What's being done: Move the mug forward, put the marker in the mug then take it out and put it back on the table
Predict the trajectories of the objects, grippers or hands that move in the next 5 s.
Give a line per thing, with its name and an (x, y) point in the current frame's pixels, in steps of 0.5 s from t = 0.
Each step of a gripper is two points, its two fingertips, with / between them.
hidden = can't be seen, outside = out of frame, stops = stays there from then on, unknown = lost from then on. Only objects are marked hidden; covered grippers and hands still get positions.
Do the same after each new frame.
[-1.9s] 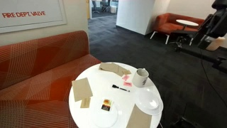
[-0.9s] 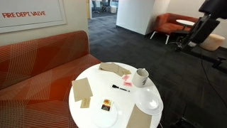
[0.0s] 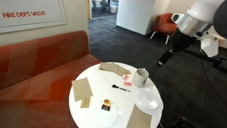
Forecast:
white mug: (140, 78) (140, 78) (140, 78) (140, 78) (140, 78) (140, 78) (140, 78) (140, 78) (140, 78) (135, 77) (130, 75)
gripper: (164, 58)/(158, 66) (159, 65)/(153, 73) (156, 70)/(150, 78) (151, 70)/(146, 78) (146, 70)/(141, 78) (143, 73)/(139, 81) (142, 77)/(139, 85) (140, 80)/(139, 82) (139, 80)/(139, 81) (137, 81)/(136, 82) (130, 79)/(129, 79)

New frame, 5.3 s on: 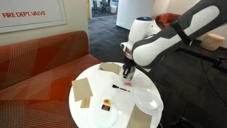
white mug: (127, 74) (121, 72) (116, 70) (110, 69) (108, 72) (108, 74) stops
gripper: (125, 76)/(125, 77) (119, 75)/(119, 76) (113, 73)/(113, 74) (110, 72)/(109, 73) (107, 74)/(107, 75) (107, 76)/(107, 77) (107, 77)/(107, 78) (108, 77)/(108, 78) (108, 73)/(107, 77) (108, 65)/(107, 74) (113, 60)/(112, 70)

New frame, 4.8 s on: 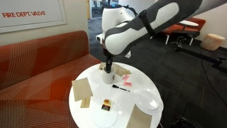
black marker: (121, 88) (121, 88) (121, 88) (121, 88) (121, 88) (121, 88) (121, 88) (121, 88) (121, 88) (125, 82) (129, 75)
gripper: (109, 62)/(108, 72) (122, 57)/(120, 67) (135, 63)/(134, 73) (136, 71)/(136, 82) (131, 77)/(130, 88) (126, 81)/(124, 92) (124, 82)/(121, 92) (122, 86)/(120, 90) (121, 87)/(120, 88) (122, 83)/(122, 85) (129, 74)/(128, 76)

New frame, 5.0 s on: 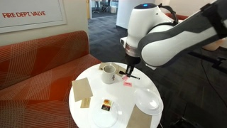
black marker: (129, 75) (129, 69) (128, 62) (123, 60) (116, 63) (113, 65) hidden hidden hidden hidden hidden
gripper: (129, 74)/(128, 76) (128, 65)/(127, 66) (127, 59)/(125, 60) (123, 56)/(122, 56) (119, 58)/(117, 59) (118, 60)/(117, 60) (123, 57)/(121, 58) (121, 58)/(119, 58) (118, 60)/(117, 60) (114, 61)/(113, 61) (112, 62)/(110, 62)

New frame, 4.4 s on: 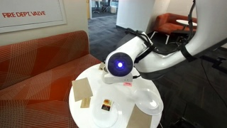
gripper: (115, 61)/(113, 61) (112, 61)/(111, 61) (112, 63)/(108, 63) (115, 62)/(104, 63) (114, 57)/(102, 58) (115, 51)/(101, 52) (117, 49)/(103, 50) (119, 48)/(106, 51) (122, 49)/(108, 53) (122, 50)/(110, 55) (122, 51)/(112, 57)

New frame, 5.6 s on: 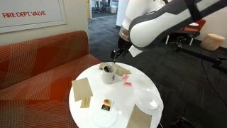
gripper: (123, 56)/(114, 61) (121, 61)/(116, 65) (117, 61)/(112, 65) (111, 63)/(107, 66) (110, 65)/(105, 68) (110, 67)/(106, 70) (110, 69)/(107, 72) (110, 70)/(107, 72) (108, 71)/(108, 71) (107, 68)/(107, 68) (110, 65)/(108, 66)

